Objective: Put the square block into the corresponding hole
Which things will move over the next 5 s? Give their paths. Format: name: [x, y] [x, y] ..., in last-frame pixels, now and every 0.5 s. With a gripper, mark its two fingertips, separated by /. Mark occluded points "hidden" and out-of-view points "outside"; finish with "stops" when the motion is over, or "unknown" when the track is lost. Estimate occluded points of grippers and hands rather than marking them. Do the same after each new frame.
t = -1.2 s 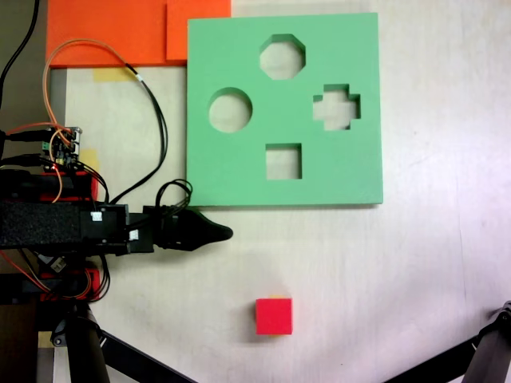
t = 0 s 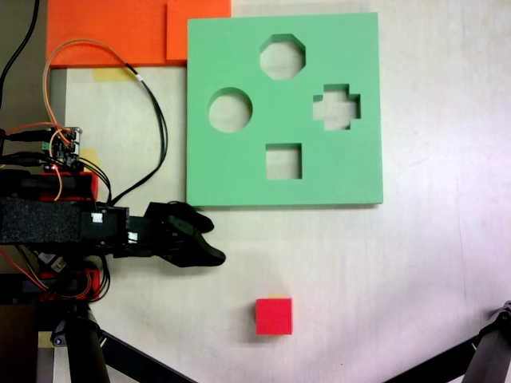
red square block: [275, 316] [275, 316] [275, 316] [275, 316] [275, 316] [271, 308] [262, 283] [271, 206] [275, 185] [279, 164] [280, 154]
black robot gripper: [213, 227]/[225, 259] [231, 248]/[237, 293] [249, 269]/[248, 327] [267, 290]/[259, 361] [275, 293]/[270, 365] [269, 289]/[266, 326] [259, 266]/[255, 301] [267, 192]/[261, 226] [271, 170]/[266, 204] [275, 148]/[272, 182] [276, 138]/[274, 172]

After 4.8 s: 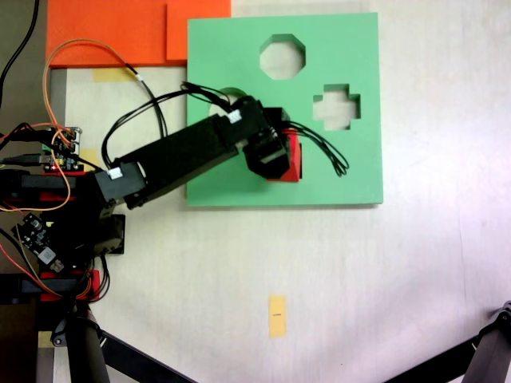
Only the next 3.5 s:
black robot gripper: [276, 138]/[274, 172] [275, 137]/[274, 172] [275, 136]/[271, 207] [262, 176]/[267, 228] [249, 215]/[264, 248] [231, 239]/[238, 246] [231, 229]/[233, 231] [231, 229]/[233, 231]

